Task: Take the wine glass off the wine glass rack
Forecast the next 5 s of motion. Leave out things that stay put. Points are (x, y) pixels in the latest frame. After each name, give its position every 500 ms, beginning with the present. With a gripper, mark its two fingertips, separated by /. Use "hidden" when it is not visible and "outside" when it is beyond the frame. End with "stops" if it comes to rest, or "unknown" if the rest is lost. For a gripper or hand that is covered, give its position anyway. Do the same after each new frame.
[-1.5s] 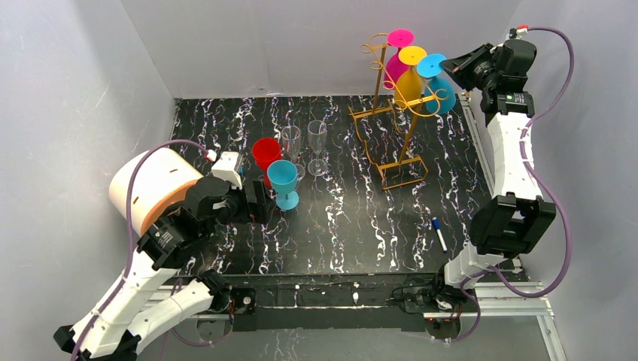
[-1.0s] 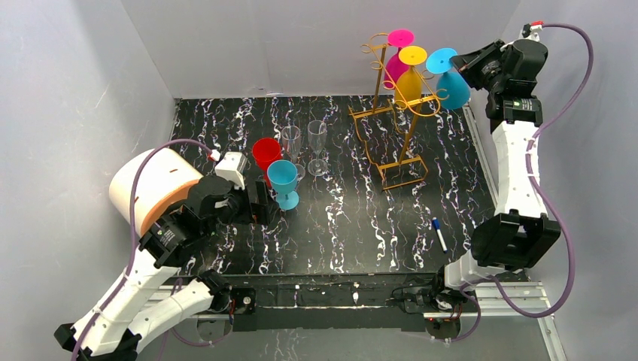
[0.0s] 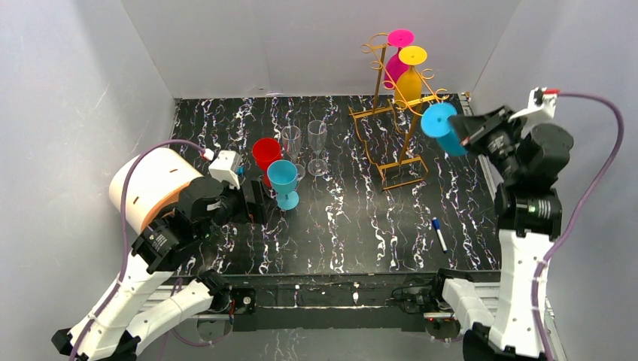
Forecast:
blue wine glass: (447, 131) (401, 173) (360, 208) (346, 202) (333, 196) (323, 192) (324, 191) (323, 189) (322, 185) (318, 190) (316, 194)
robot's left gripper: (244, 197)/(276, 201) (265, 197)/(293, 200) (310, 202)/(326, 205) (308, 208)/(320, 214) (311, 212)/(319, 215) (319, 202)/(322, 203) (322, 201)/(322, 201) (325, 200)/(328, 201) (327, 200)/(330, 201) (328, 202)/(329, 202) (320, 222)/(321, 223)
robot's right gripper: (452, 115)/(452, 115) (407, 170)/(407, 170) (353, 202)/(353, 202) (328, 198)/(328, 198) (335, 188)/(335, 188) (331, 182)/(331, 182) (330, 186)/(331, 186) (330, 186)/(330, 186) (329, 183)/(329, 183) (327, 184)/(328, 183) (340, 175)/(346, 171)

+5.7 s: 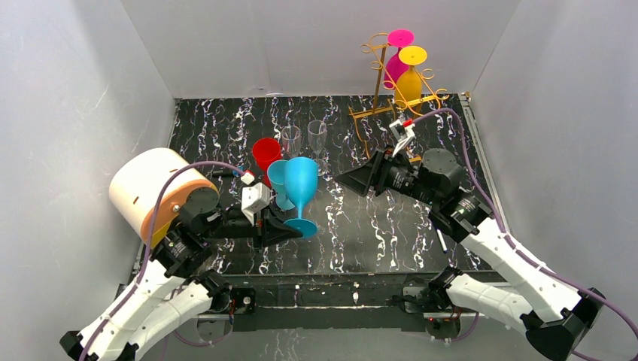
blue wine glass: (301, 189) (310, 196) (319, 203) (326, 208) (330, 212) (332, 212) (332, 210) stops
robot's left gripper: (303, 231)/(303, 233) (293, 222)/(294, 224) (304, 243)/(304, 244) (307, 250)/(307, 252) (309, 251)/(308, 253) (307, 249)/(307, 251) (307, 247)/(307, 248) stops
robot's right gripper: (335, 176)/(345, 172) (338, 179)/(357, 172) (347, 166)/(360, 162) (339, 167)/(345, 168) (339, 183)/(342, 184) (343, 190)/(343, 191) (339, 193)/(338, 193) (337, 192)/(336, 192) (337, 192)/(337, 192) stops

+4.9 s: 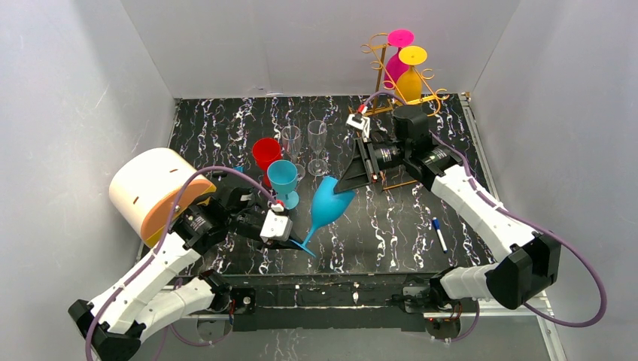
blue wine glass: (328, 208) (332, 202) (334, 196) (331, 190) (329, 184) (323, 178) (315, 172) stops
robot's left gripper: (304, 245)/(303, 247) (303, 242)/(302, 246) (300, 233)/(297, 253) (292, 206)/(300, 238) (271, 185)/(297, 202) (239, 187)/(271, 190) (217, 186)/(252, 185) (222, 183)/(256, 184) (221, 181)/(256, 182) (226, 182)/(260, 183) (229, 182)/(263, 183)
robot's right gripper: (332, 190)/(332, 190) (332, 188)/(332, 188) (335, 187)/(335, 187) (332, 193)/(332, 193) (331, 188)/(331, 188) (319, 175)/(319, 175) (310, 172)/(310, 172) (303, 172)/(303, 172) (300, 170)/(301, 169) (301, 169)/(303, 167) (297, 159)/(302, 155)

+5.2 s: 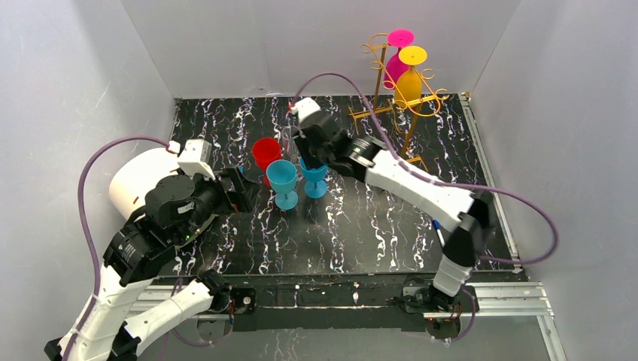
yellow wine glass: (409, 80) (409, 80) (409, 80) (409, 80) (409, 80) (408, 80) (402, 87) stops
gold wire glass rack: (397, 118) (397, 118) (397, 118) (397, 118) (397, 118) (396, 118) (386, 119) stops
robot's right gripper: (304, 156)/(312, 152) (354, 184)/(364, 183) (404, 194)/(415, 203) (427, 154)/(437, 166) (425, 154)/(435, 166) (416, 157)/(423, 168) (398, 168)/(406, 179) (397, 167)/(408, 180) (428, 112)/(442, 124) (424, 66)/(435, 79) (409, 58)/(415, 68)

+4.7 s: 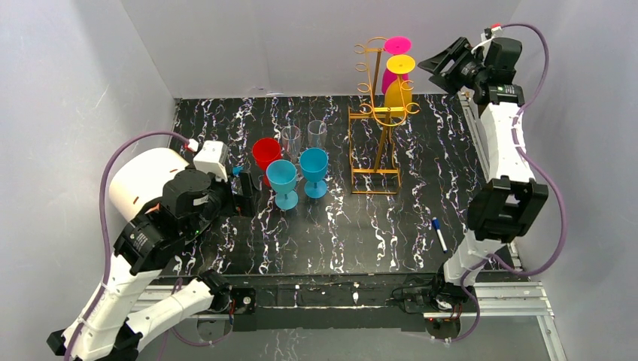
yellow wine glass: (399, 89) (399, 89) (401, 89) (408, 86) (408, 82) (410, 80) (415, 79) (428, 85) (439, 124) (410, 180) (381, 211)
robot's left gripper: (226, 186)/(261, 191) (227, 186)/(262, 191) (224, 184)/(259, 188) (225, 184)/(260, 188) (225, 184)/(260, 188) (225, 184)/(260, 188) (225, 185)/(261, 188) (230, 185)/(265, 189) (238, 184)/(271, 190) (244, 190)/(274, 197) (278, 198)/(303, 204)
robot's right gripper: (421, 64)/(430, 76) (407, 57)/(412, 66) (409, 59)/(410, 60) (410, 57)/(410, 57) (411, 52)/(411, 52) (416, 48)/(416, 48) (418, 50)/(418, 50) (424, 52)/(424, 52) (441, 58)/(441, 58) (430, 136)/(430, 136) (397, 179)/(397, 179)

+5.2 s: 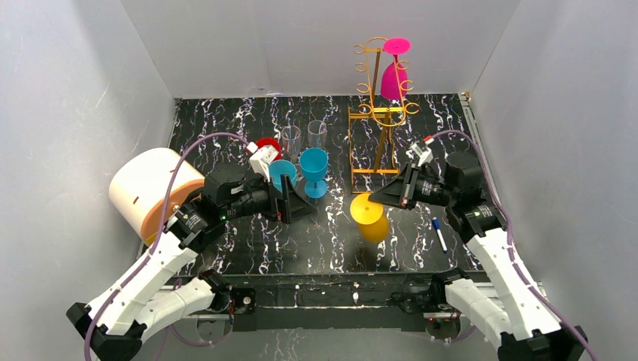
yellow wine glass: (370, 218) (334, 225) (323, 218) (321, 213) (327, 214) (329, 208) (328, 204) (327, 204) (327, 203) (323, 205) (320, 210)
robot's left gripper: (299, 205)/(316, 210) (310, 219)/(320, 225) (316, 230)/(316, 230) (317, 230)/(317, 230) (318, 227)/(322, 230) (320, 217)/(324, 220) (328, 215)/(329, 216) (329, 218)/(331, 219) (332, 217)/(333, 218) (328, 226)/(328, 227) (319, 242)/(319, 243)
robot's right gripper: (369, 196)/(369, 196) (326, 211)/(326, 211) (316, 208)/(316, 208) (319, 213)/(319, 213) (327, 209)/(327, 209) (327, 202)/(327, 202) (328, 199)/(328, 199) (329, 199)/(329, 199) (328, 199)/(328, 199) (334, 190)/(343, 184) (348, 185)/(365, 186)

